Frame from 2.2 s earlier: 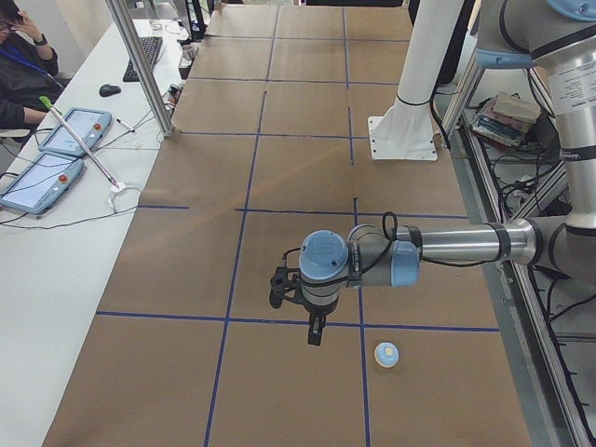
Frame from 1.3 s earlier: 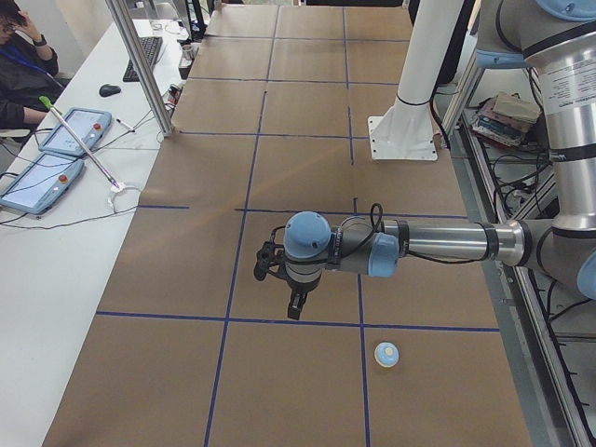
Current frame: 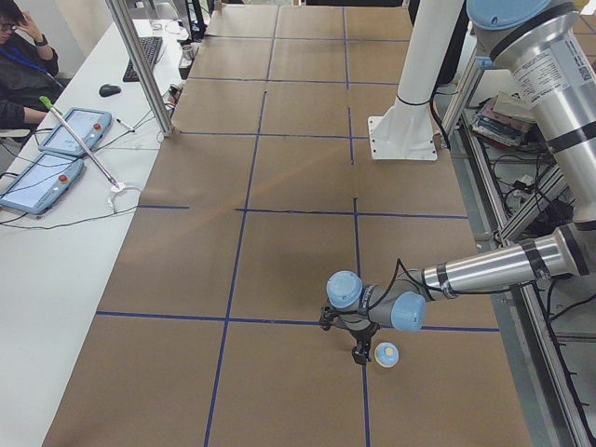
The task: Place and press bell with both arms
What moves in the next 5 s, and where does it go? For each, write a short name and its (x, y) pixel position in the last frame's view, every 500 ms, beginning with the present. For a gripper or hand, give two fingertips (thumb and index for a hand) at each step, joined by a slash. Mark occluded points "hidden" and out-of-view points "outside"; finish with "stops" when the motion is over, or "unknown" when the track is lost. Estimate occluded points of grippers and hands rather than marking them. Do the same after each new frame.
small blue and white bell: (386, 354) (386, 354) (386, 354) (386, 354) (386, 354) (372, 339) (342, 306) (304, 264) (277, 223) (271, 183) (265, 143)
robot's left gripper: (369, 360)/(377, 331) (377, 367)/(385, 337) (382, 372)/(390, 342) (384, 371)/(392, 342) (384, 366)/(390, 345) (373, 354)/(380, 335) (338, 320)/(345, 301) (299, 277)/(304, 259) (268, 227)/(273, 210) (270, 171)/(272, 158) (267, 139)/(266, 128)

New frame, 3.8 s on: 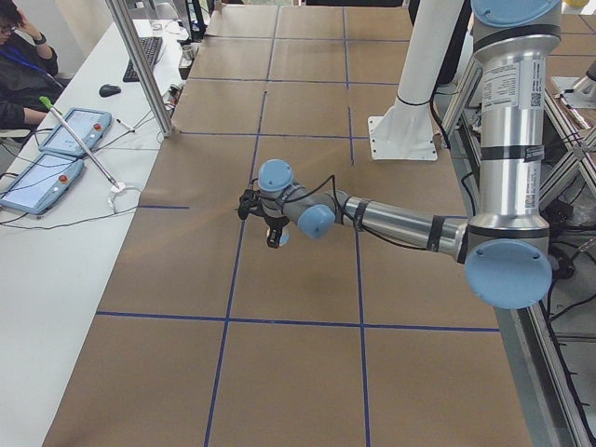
small blue and white bell: (278, 237) (273, 196) (267, 156) (264, 130) stops
human hand (with wristwatch) on the right: (15, 26)/(18, 12) (16, 26)/(18, 12) (17, 26)/(19, 11) (19, 26)/(22, 12) (21, 25)/(30, 15) (29, 47)/(31, 46) (32, 57)/(30, 61) (31, 57)/(28, 62) (28, 44)/(28, 44) (25, 30)/(28, 25) (21, 28)/(22, 20)
robot's left gripper: (276, 245)/(281, 228) (268, 186)/(271, 172) (269, 146)/(269, 135) (267, 136)/(266, 127) (269, 137)/(268, 128) (269, 138)/(268, 125) (262, 133)/(261, 118) (256, 145)/(259, 129) (249, 186)/(258, 167) (241, 252)/(253, 227) (265, 310)/(274, 279)
robot's right gripper: (303, 8)/(301, 1) (303, 8)/(301, 1) (302, 8)/(301, 1) (302, 8)/(301, 1) (302, 8)/(301, 1) (302, 8)/(301, 1) (301, 8)/(300, 1) (296, 11)/(294, 5) (288, 21)/(284, 15) (281, 43)/(279, 37) (279, 74)/(279, 66)

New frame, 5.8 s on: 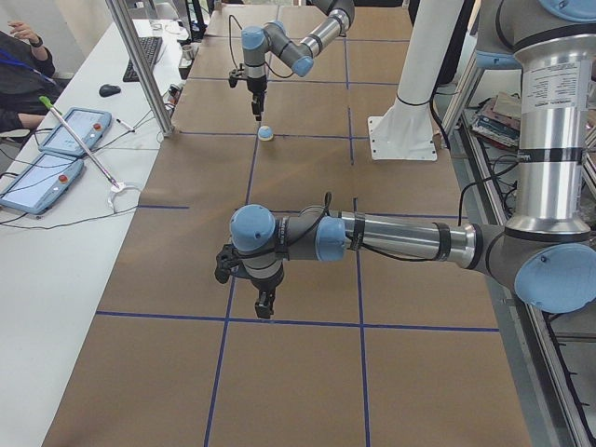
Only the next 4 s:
human hand (with wristwatch) on the right: (14, 34)/(8, 23) (18, 34)/(14, 26) (20, 34)/(16, 26) (20, 32)/(16, 24) (16, 31)/(14, 22) (9, 30)/(11, 20) (5, 28)/(9, 17) (5, 24)/(7, 12) (4, 22)/(6, 10)
robot's left gripper: (270, 312)/(277, 279) (273, 313)/(280, 280) (274, 312)/(280, 279) (274, 312)/(280, 279) (274, 312)/(281, 280) (278, 317)/(284, 284) (290, 327)/(294, 293) (295, 329)/(299, 295) (296, 330)/(301, 297)
robot's right gripper: (255, 122)/(257, 114) (260, 127)/(260, 127) (263, 130)/(263, 130) (259, 126)/(259, 126) (253, 118)/(253, 117) (246, 88)/(248, 78) (262, 42)/(259, 33) (295, 16)/(293, 8) (309, 11)/(309, 4)

